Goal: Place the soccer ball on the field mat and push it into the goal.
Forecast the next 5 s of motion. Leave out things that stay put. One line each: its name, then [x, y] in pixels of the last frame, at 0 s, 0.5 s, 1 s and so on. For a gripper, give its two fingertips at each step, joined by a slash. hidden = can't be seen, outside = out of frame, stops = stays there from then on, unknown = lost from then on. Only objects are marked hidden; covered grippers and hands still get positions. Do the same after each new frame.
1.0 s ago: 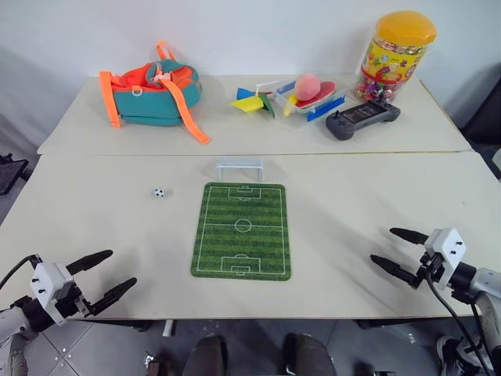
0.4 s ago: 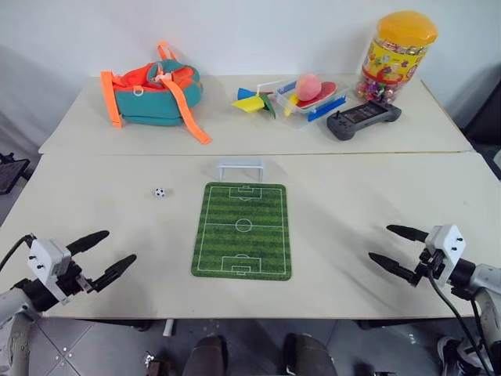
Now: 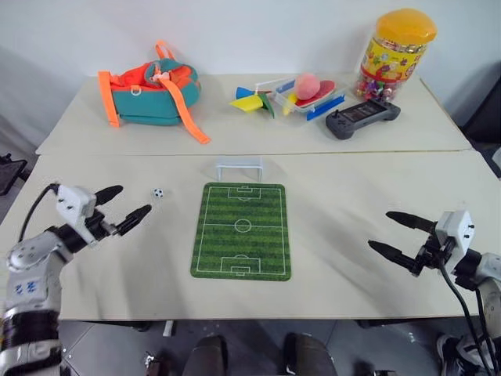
small soccer ball: [158, 193] [158, 193] [157, 192] [196, 225] [236, 258] [240, 264] [241, 261] [247, 262] [248, 262] [246, 230] [243, 183]
green soccer field mat: [242, 231] [242, 231] [242, 231] [244, 231] [247, 231] [247, 231] [247, 231] [247, 238] [247, 238] [249, 233] [250, 225]
left gripper: [123, 187]/[151, 207] [149, 185]/[174, 200] [160, 187]/[169, 192] [202, 219]/[208, 228] [243, 251]/[247, 265] [248, 257]/[252, 271] [250, 252]/[254, 271] [248, 243]/[254, 279] [250, 256]/[253, 276] [251, 242]/[255, 248] [250, 198]/[254, 202]
right gripper: [386, 214]/[368, 242] [386, 222]/[366, 250] [385, 223]/[366, 251] [373, 236]/[362, 271] [360, 249]/[359, 290] [362, 252]/[359, 293] [363, 250]/[358, 289] [366, 245]/[360, 282] [367, 244]/[360, 281] [369, 247]/[360, 283] [372, 248]/[361, 283]

